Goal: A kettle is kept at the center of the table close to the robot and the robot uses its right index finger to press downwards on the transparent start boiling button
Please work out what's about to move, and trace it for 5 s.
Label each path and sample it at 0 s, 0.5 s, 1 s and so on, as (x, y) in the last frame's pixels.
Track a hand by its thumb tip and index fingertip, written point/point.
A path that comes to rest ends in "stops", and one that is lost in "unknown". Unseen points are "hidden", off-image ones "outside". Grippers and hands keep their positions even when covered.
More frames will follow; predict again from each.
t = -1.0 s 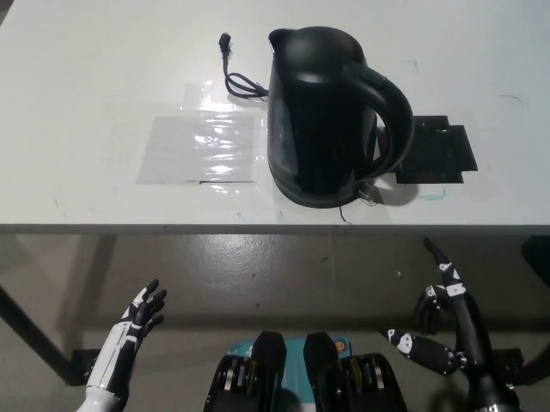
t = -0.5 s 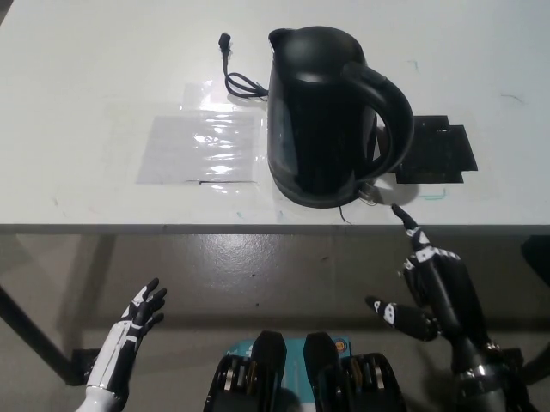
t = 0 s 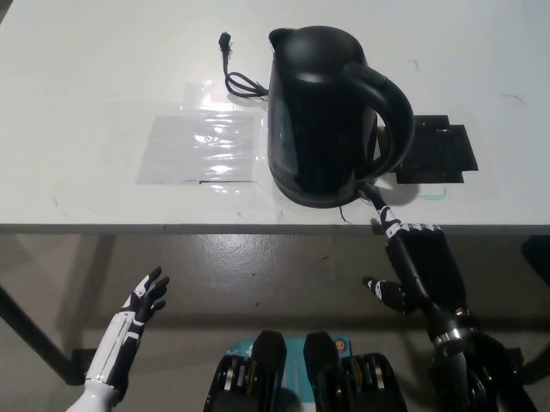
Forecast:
left robot hand: (159, 269)/(167, 279) (162, 266)/(169, 276) (162, 264)/(169, 273) (162, 259)/(170, 269) (162, 257)/(170, 267) (163, 255)/(170, 265) (163, 251)/(171, 261) (163, 251)/(171, 261) (163, 249)/(171, 259) stops
right robot hand: (365, 280)/(364, 186) (377, 278)/(373, 190) (377, 268)/(374, 182) (379, 268)/(375, 182) (379, 270)/(374, 185) (377, 267)/(372, 183) (376, 264)/(371, 182) (374, 266)/(368, 183) (373, 264)/(366, 182) (374, 266)/(364, 184) (376, 274)/(361, 191)

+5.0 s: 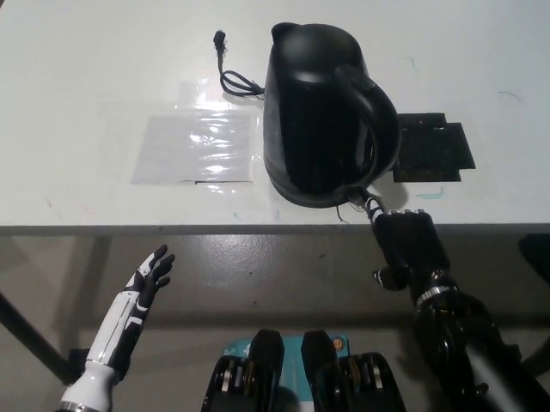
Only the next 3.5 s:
left robot hand: (164, 246)/(173, 257) (165, 242)/(173, 252) (166, 241)/(173, 251) (166, 241)/(174, 251) (166, 243)/(174, 252) (166, 246)/(173, 256) (165, 256)/(173, 266) (165, 267)/(173, 277)
right robot hand: (376, 274)/(361, 191) (381, 278)/(363, 193) (386, 290)/(366, 203) (416, 283)/(419, 183) (415, 327)/(428, 217) (406, 347)/(429, 249) (408, 341)/(451, 252) (415, 331)/(473, 245)

